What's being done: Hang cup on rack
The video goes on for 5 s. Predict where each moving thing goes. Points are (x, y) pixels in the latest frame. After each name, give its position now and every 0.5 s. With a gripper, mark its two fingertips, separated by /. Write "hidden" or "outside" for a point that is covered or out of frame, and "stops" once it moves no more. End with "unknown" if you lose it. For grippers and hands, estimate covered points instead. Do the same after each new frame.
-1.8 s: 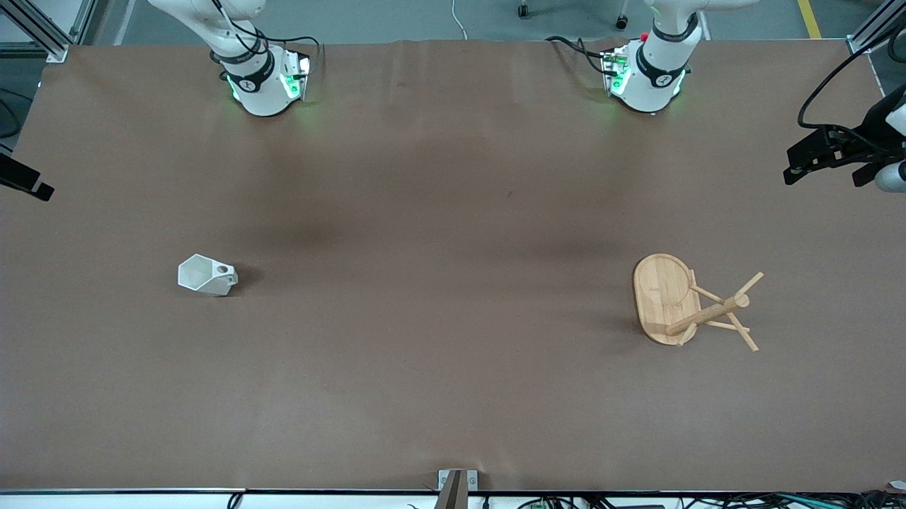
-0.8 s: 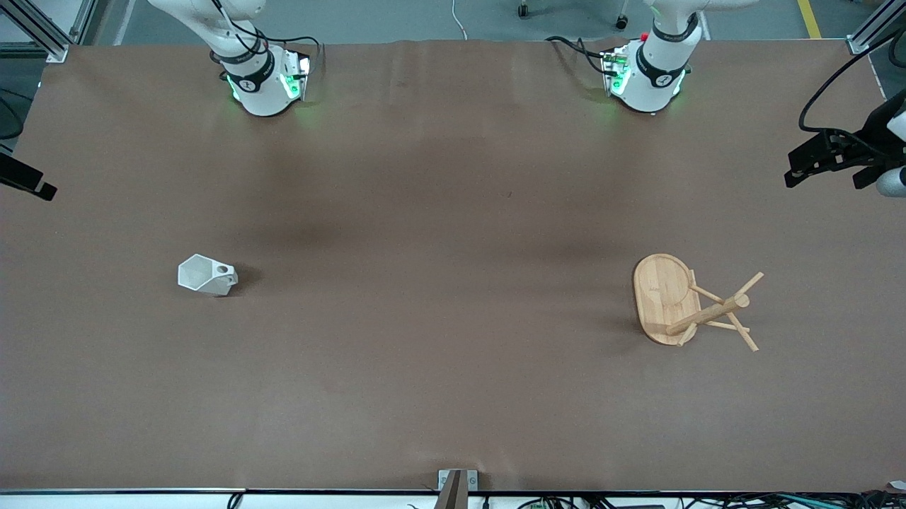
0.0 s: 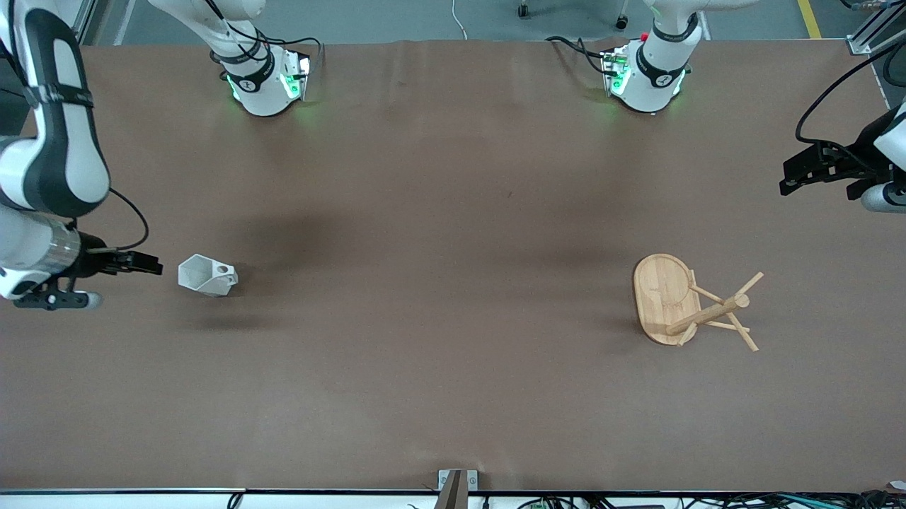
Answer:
white faceted cup: (207, 274) (207, 274) (207, 274) (202, 270) (214, 261) (290, 246) (397, 222) (472, 195) (503, 180) (516, 170) (521, 165)
robot's left gripper: (785, 190)/(846, 194) (789, 190)/(851, 195) (795, 196)/(859, 207) (797, 194)/(861, 209) (800, 192)/(864, 211) (807, 187)/(869, 216) (767, 155)/(805, 201) (687, 129)/(709, 183) (628, 144)/(644, 197) (584, 148)/(598, 199) (550, 142)/(562, 191)
robot's right gripper: (115, 270)/(157, 270) (149, 283)/(187, 276) (171, 283)/(197, 278) (188, 279)/(190, 279) (189, 267)/(190, 266) (278, 248)/(279, 248) (393, 223)/(394, 222) (479, 195)/(480, 195) (501, 183)/(501, 183) (509, 177)/(510, 177) (515, 171)/(516, 171)

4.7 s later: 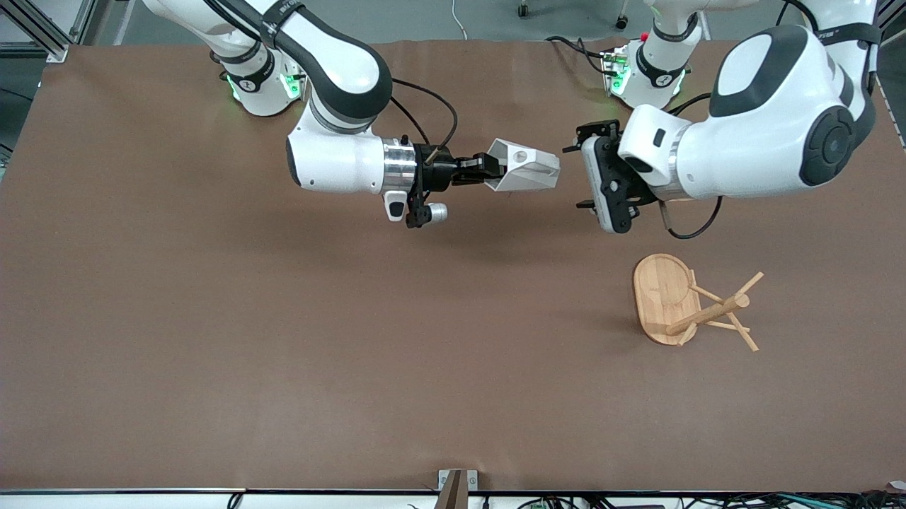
white faceted cup: (521, 165) (521, 165) (521, 165) (521, 166) (522, 168) (542, 183) (571, 205) (634, 248) (669, 277) (682, 283) (696, 285)
robot's left gripper: (568, 151)/(581, 201) (542, 137)/(553, 186) (532, 143)/(545, 190) (530, 143)/(541, 185) (533, 141)/(543, 181) (547, 151)/(559, 187) (581, 176)/(602, 207) (625, 220)/(656, 236) (667, 254)/(700, 258) (673, 259)/(706, 262) (683, 262)/(716, 264)
robot's right gripper: (514, 172)/(515, 172) (515, 171)/(516, 170) (515, 171)/(516, 170) (514, 169)/(515, 169) (515, 167)/(516, 167) (506, 173)/(524, 164) (458, 219)/(478, 214) (344, 271)/(366, 270) (263, 272)/(297, 274) (123, 276)/(167, 285) (42, 252)/(94, 264)

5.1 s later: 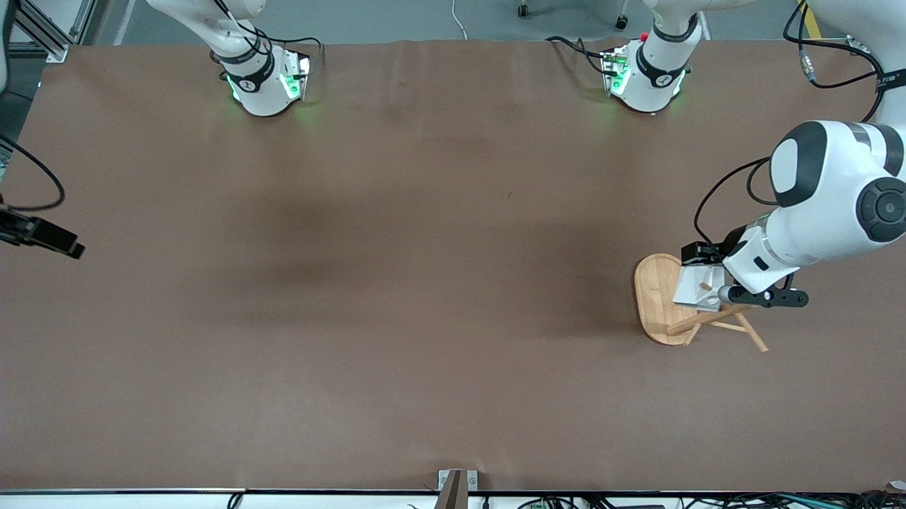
white faceted cup: (699, 286) (696, 299) (694, 308) stops
robot's left gripper: (686, 261)/(720, 263) (695, 253)/(740, 255) (718, 231)/(769, 231) (741, 167)/(802, 169) (753, 164)/(815, 165) stops
robot's right gripper: (24, 241)/(79, 253) outside/(34, 191) stops

